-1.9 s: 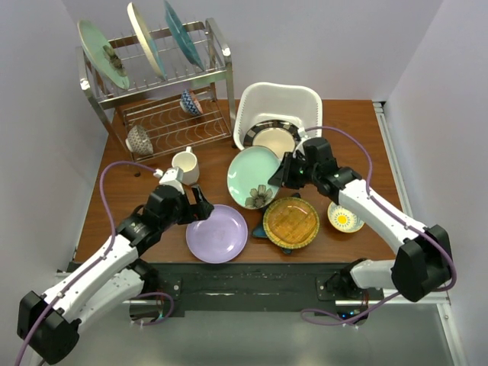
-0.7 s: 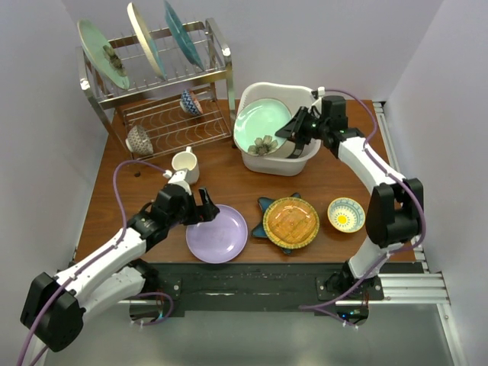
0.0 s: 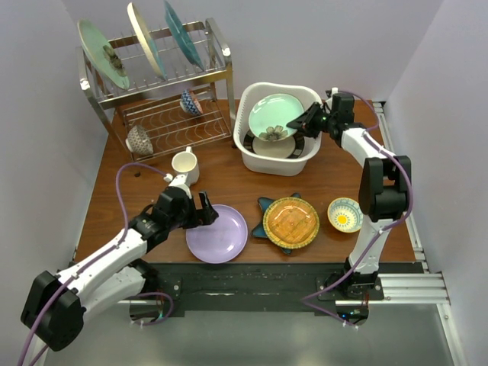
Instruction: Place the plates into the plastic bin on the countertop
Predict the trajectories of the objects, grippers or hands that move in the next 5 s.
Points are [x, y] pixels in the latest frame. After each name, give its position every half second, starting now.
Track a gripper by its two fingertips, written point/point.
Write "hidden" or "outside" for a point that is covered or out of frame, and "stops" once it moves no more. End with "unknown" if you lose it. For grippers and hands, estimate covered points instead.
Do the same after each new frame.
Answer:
mint green flower plate: [276, 117] [277, 123] [271, 132] [270, 135] [271, 136] stops
robot's left gripper: [194, 217]/[217, 214] [196, 216]/[218, 213] [198, 214]/[219, 212] [198, 215]/[220, 212] [194, 216]/[216, 214] [189, 220]/[211, 217] [184, 221]/[208, 217] [183, 221]/[207, 216] [182, 221]/[205, 215] [180, 228]/[203, 221] [180, 231]/[203, 224]
robot's right gripper: [288, 125]/[290, 127] [289, 130]/[291, 131] [282, 137]/[284, 139] [281, 139]/[289, 143] [281, 138]/[292, 141] [284, 140]/[297, 143] [284, 139]/[300, 142] [290, 130]/[307, 133] [278, 155]/[294, 157] [247, 191]/[262, 188] [234, 219]/[248, 215]

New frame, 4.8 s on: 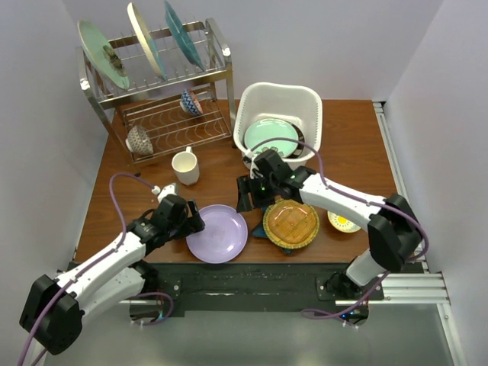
purple plate: [217, 233] [217, 233] [217, 233] [215, 234] [214, 235] [216, 236] [217, 235] [221, 239] [229, 234] [242, 207] [247, 180]
robot's left gripper: [180, 231]/[203, 223] [181, 232]/[203, 225] [183, 230]/[206, 223] [185, 229]/[207, 223] [185, 226]/[208, 220] [187, 220]/[209, 214] [184, 220]/[207, 213] [180, 216]/[203, 208] [181, 218]/[204, 210] stops
robot's right gripper: [238, 210]/[252, 207] [236, 223]/[249, 218] [237, 222]/[245, 219] [240, 223]/[241, 223] [239, 224]/[239, 224] [241, 226]/[241, 226] [242, 223]/[242, 223] [246, 226]/[246, 226] [254, 221]/[255, 221] [270, 197]/[270, 197] [277, 171]/[277, 171]

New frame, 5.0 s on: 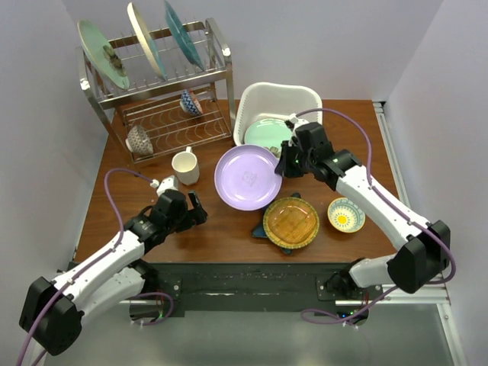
purple plate: [248, 178] [256, 157] [266, 136] [270, 127] [273, 128] [275, 134] [273, 136] stops
robot's left gripper: [182, 222]/[205, 214] [185, 222]/[208, 215] [188, 224]/[211, 217] [189, 226]/[212, 220] [189, 227]/[212, 221] [190, 226]/[213, 220] [191, 226]/[214, 220] [197, 220]/[218, 214] [220, 217]/[241, 216] [248, 214]/[262, 216] [265, 219]/[273, 220]
robot's right gripper: [277, 170]/[278, 170] [287, 152]/[288, 152] [293, 138]/[294, 138] [298, 125]/[298, 126] [299, 131]/[299, 131] [300, 130]/[303, 131] [294, 128]/[307, 132] [294, 127]/[307, 131] [293, 140]/[307, 143] [300, 179]/[313, 181] [301, 203]/[313, 206]

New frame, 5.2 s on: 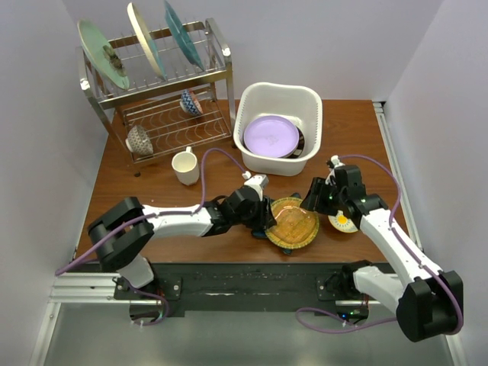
clear pinkish glass plate: [293, 223] [295, 226] [297, 227] [294, 226] [290, 222] [287, 218] [285, 216] [283, 217] [282, 217] [280, 212] [277, 197]
robot's left gripper: [267, 221]/[276, 222] [276, 223]/[276, 223] [275, 223]/[275, 223] [273, 217]/[273, 217] [267, 217]/[267, 217] [264, 215]/[264, 215] [261, 215]/[261, 215] [255, 215]/[272, 214] [242, 208]/[262, 207] [219, 210]/[242, 208] [218, 214]/[241, 212]
robot's right gripper: [301, 205]/[313, 208] [303, 207]/[314, 210] [309, 207]/[321, 209] [308, 211]/[319, 213] [306, 213]/[316, 215] [299, 215]/[307, 217] [296, 211]/[299, 212] [296, 214]/[297, 214] [295, 214]/[296, 214] [294, 210]/[294, 210] [292, 196]/[293, 196]

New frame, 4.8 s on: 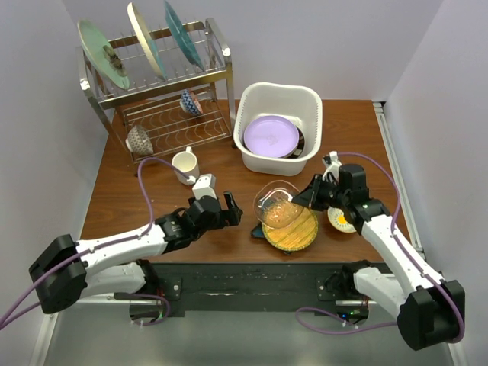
clear pinkish glass plate: [278, 204] [273, 181] [268, 153] [268, 129] [269, 127] [271, 131] [268, 136] stops
robot's left gripper: [217, 213]/[241, 211] [222, 217]/[245, 216] [223, 221]/[246, 220] [225, 224]/[248, 223] [231, 220]/[254, 221] [231, 220]/[255, 221] [232, 221]/[255, 222] [235, 215]/[258, 216] [247, 216]/[268, 220] [257, 222]/[277, 226] [258, 228]/[279, 232]
robot's right gripper: [293, 200]/[294, 200] [290, 181]/[290, 181] [283, 148]/[283, 148] [284, 123]/[285, 123] [284, 127]/[285, 127] [286, 131]/[287, 131] [280, 127]/[292, 134] [288, 110]/[302, 117] [292, 138]/[306, 144] [295, 169]/[310, 174] [297, 192]/[312, 197]

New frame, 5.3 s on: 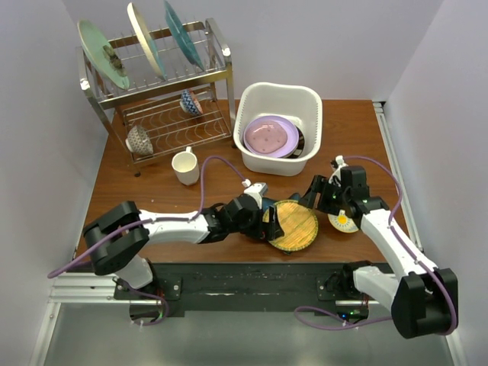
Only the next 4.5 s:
yellow woven plate: [290, 225] [295, 225] [299, 226] [286, 222] [271, 216] [268, 213] [273, 214] [273, 217] [273, 213] [274, 206]
robot's left gripper: [263, 229]/[283, 233] [269, 230]/[281, 232] [274, 229]/[275, 229] [264, 221]/[264, 221] [245, 220]/[245, 220] [243, 214]/[243, 214] [248, 216]/[248, 216] [242, 204]/[257, 201] [227, 210]/[249, 207] [225, 211]/[248, 208]
robot's right gripper: [299, 202]/[315, 206] [305, 210]/[321, 214] [304, 213]/[320, 218] [298, 212]/[311, 217] [290, 209]/[300, 213] [287, 210]/[294, 213] [289, 210]/[289, 210] [289, 214]/[289, 214] [289, 211]/[289, 211] [288, 202]/[289, 203]

